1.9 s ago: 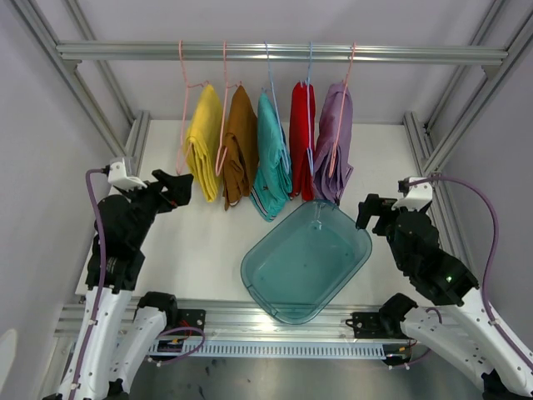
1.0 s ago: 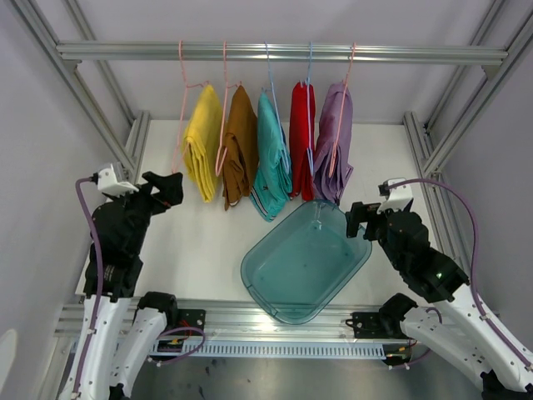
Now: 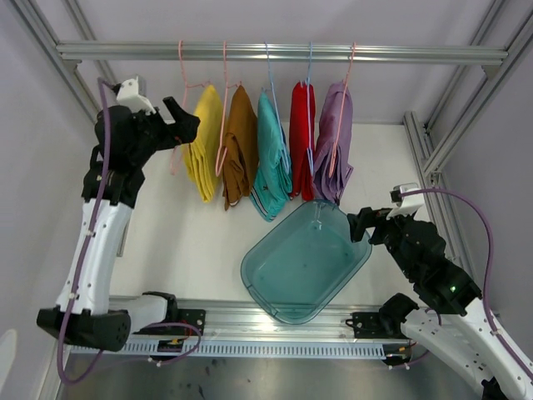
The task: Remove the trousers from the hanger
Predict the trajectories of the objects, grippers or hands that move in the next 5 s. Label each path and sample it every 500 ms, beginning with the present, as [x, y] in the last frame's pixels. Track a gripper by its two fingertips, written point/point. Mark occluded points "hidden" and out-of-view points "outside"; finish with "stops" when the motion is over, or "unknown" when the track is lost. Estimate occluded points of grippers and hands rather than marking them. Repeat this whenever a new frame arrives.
yellow trousers: [203, 142] [204, 139] [205, 136] [206, 136] [211, 136] [211, 133] [210, 129] [208, 133] [203, 143] [209, 135] [207, 152]
pink wire hanger: [188, 112] [188, 111] [188, 110] [189, 110] [193, 111] [192, 107] [191, 102] [191, 105] [187, 114] [191, 105] [187, 127]
robot's left gripper: [168, 125]/[197, 119] [196, 130]/[217, 129] [199, 129]/[207, 125] [204, 126]/[207, 123] [206, 125]/[206, 125] [204, 123]/[204, 123] [205, 119]/[205, 119] [206, 117]/[206, 117] [198, 124]/[198, 124] [203, 116]/[203, 116] [199, 110]/[199, 110]
robot's right gripper: [349, 214]/[380, 209] [348, 214]/[379, 209] [345, 215]/[376, 208] [342, 216]/[373, 209] [339, 217]/[370, 209] [335, 220]/[365, 210] stops

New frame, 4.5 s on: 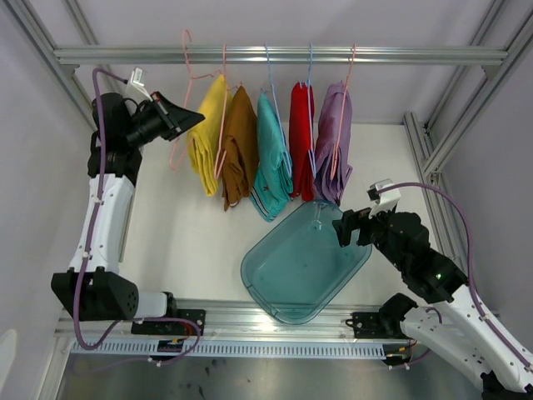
yellow trousers: [209, 134] [207, 154] [205, 173] [202, 193] stops
pink wire hanger: [192, 104] [187, 129] [182, 153] [177, 178] [177, 183] [177, 184] [177, 183] [178, 182] stops
robot's left gripper: [203, 115]/[203, 115] [198, 112]/[198, 112] [190, 155]/[190, 155] [187, 188]/[187, 188] [186, 195]/[186, 195] [188, 194]/[188, 194] [189, 193]/[189, 193] stops
robot's right gripper: [333, 221]/[362, 211] [332, 222]/[361, 212] [332, 222]/[361, 212] [332, 216]/[361, 206] [285, 251]/[304, 231] [237, 258]/[252, 237] [190, 236]/[207, 216] [195, 212]/[212, 195] [186, 220]/[203, 201] [190, 209]/[207, 193] [189, 204]/[203, 191]

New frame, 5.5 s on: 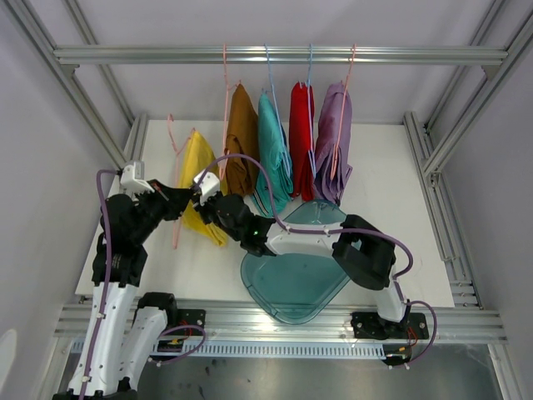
yellow trousers: [202, 190] [204, 198] [207, 210] [222, 199] [237, 189] [270, 190] [333, 216] [332, 223] [330, 223] [305, 239] [295, 244]
pink wire hanger: [180, 178] [181, 177] [184, 176] stops
pink wire hanger: [228, 115] [230, 115] [230, 115] [237, 114] [244, 113] [247, 111] [241, 113] [230, 114] stops
robot's right gripper: [192, 198]/[195, 195] [194, 202]/[196, 200] [204, 205]/[206, 203] [228, 181]/[231, 179] [257, 167]/[261, 165] [312, 154]/[316, 152] [344, 180]/[348, 179] [355, 192]/[359, 192] [350, 192]/[353, 191] [296, 225]/[298, 223] [274, 256]/[297, 236]

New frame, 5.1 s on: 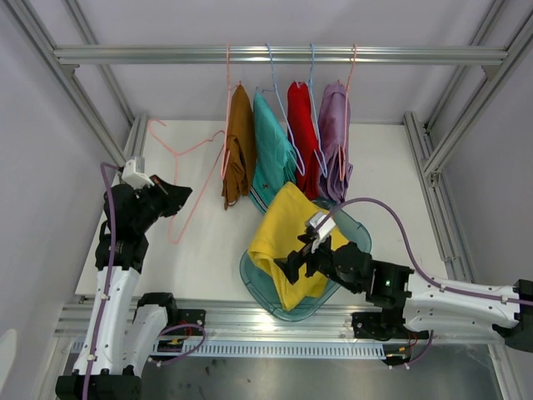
pink wire hanger: [187, 175] [188, 175] [189, 175] [189, 175] [189, 172] [183, 154] [185, 116] [194, 105] [201, 102] [201, 105] [201, 107]
robot's left gripper: [189, 189]/[189, 189] [190, 189]/[190, 189] [191, 189]/[191, 189] [191, 189]/[191, 189] [192, 191]/[192, 191] [184, 171]/[184, 171] [187, 136]/[187, 136] [193, 123]/[193, 123] [201, 123]/[201, 123] [202, 131]/[206, 130] [185, 138]/[194, 137]
robot's right gripper: [275, 258]/[297, 237] [281, 247]/[307, 230] [282, 251]/[307, 238] [280, 252]/[305, 241] [286, 226]/[314, 216] [290, 217]/[318, 210] [299, 223]/[322, 219] [294, 227]/[316, 223] [288, 227]/[308, 222] stops

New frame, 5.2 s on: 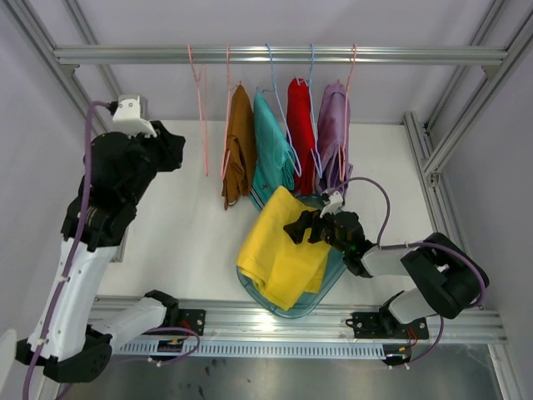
yellow trousers: [284, 248] [281, 248] [278, 248] [276, 247] [274, 246] stops
brown trousers: [239, 148] [239, 148] [239, 148] [239, 147] [239, 144] [242, 139] [242, 139] [241, 143] [242, 141] [241, 138] [235, 147]
pink wire hanger: [230, 114] [230, 114] [231, 114] [234, 114] [234, 114] [234, 114] [231, 115] [229, 115] [229, 111] [226, 108] [217, 125]
teal plastic tub: [298, 256] [296, 256] [293, 255] [290, 254] [287, 252] [285, 250] stops
robot's left gripper: [176, 138]/[184, 137] [208, 125]/[220, 126] [227, 120]/[240, 121] [241, 121]/[252, 121] [249, 127]/[257, 127] [252, 128]/[252, 128] [246, 127]/[246, 127] [244, 125]/[244, 125] [243, 124]/[243, 124] [242, 119]/[242, 119] [229, 134]/[229, 134]
robot's right gripper: [284, 226]/[304, 221] [279, 229]/[299, 222] [275, 229]/[295, 222] [273, 229]/[292, 220] [271, 228]/[288, 219] [268, 226]/[284, 217] stops

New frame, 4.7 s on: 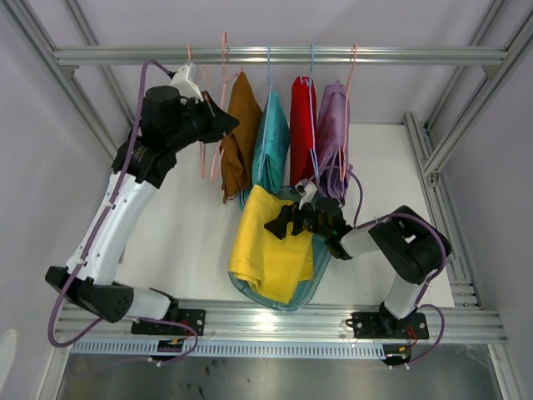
brown trousers: [241, 137] [232, 156] [227, 171] stops
pink wire hanger: [225, 108] [212, 138] [207, 164] stops
robot's left gripper: [238, 121]/[238, 121] [224, 154]/[224, 154] [219, 173]/[219, 173] [224, 176]/[224, 176] stops
robot's right gripper: [265, 225]/[281, 216] [265, 226]/[282, 217] [266, 241]/[288, 231] [244, 235]/[269, 220] [223, 229]/[248, 209] [215, 209]/[242, 190] [216, 200]/[243, 182] [211, 202]/[236, 183] [208, 203]/[233, 184] [209, 190]/[234, 174] [221, 176]/[224, 174]

